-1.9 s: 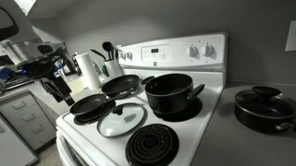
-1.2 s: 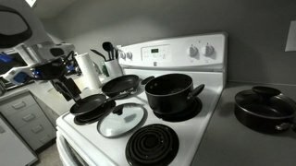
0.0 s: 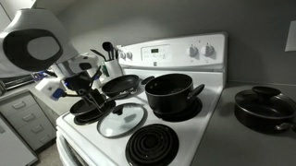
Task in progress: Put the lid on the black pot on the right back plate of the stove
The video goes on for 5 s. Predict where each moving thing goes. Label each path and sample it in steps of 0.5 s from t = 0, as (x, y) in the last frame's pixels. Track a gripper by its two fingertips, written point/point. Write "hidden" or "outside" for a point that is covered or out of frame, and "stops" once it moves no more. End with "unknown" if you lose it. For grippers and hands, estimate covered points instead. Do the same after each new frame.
black robot gripper: (91, 107)/(101, 110) (101, 109)/(111, 112) (111, 111)/(120, 113) (113, 111)/(123, 113) (115, 111)/(126, 112) (116, 111)/(127, 112) (114, 111)/(124, 112) (112, 111)/(122, 113) (114, 112)/(121, 114) (117, 113)/(122, 115) (118, 113)/(122, 114)

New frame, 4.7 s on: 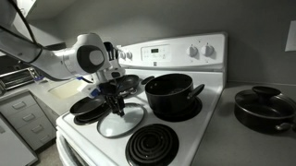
glass lid with black knob: (121, 120) (122, 119) (121, 120) (114, 121) (105, 123) (99, 123) (100, 119) (109, 110) (120, 101) (124, 104) (132, 103)
black robot gripper: (117, 113)/(122, 115) (118, 113)/(122, 114) (117, 113)/(121, 114) (111, 114)/(115, 115) (101, 114)/(106, 115) (96, 113)/(100, 115) (97, 109)/(100, 110) (104, 99)/(107, 100) (114, 90)/(117, 92) (118, 93)/(121, 94) (126, 92)/(130, 93)

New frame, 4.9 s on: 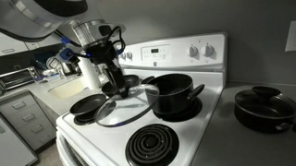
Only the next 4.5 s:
glass lid with black knob: (127, 106) (146, 95) (163, 84) (167, 78) (169, 78) (169, 80) (169, 81) (168, 83) stops
black robot gripper: (121, 95)/(125, 96) (140, 86)/(144, 86) (157, 77)/(161, 76) (160, 70)/(165, 69) (164, 71)/(169, 71) (165, 75)/(170, 74) (165, 77)/(169, 76) (163, 78)/(168, 78) stops

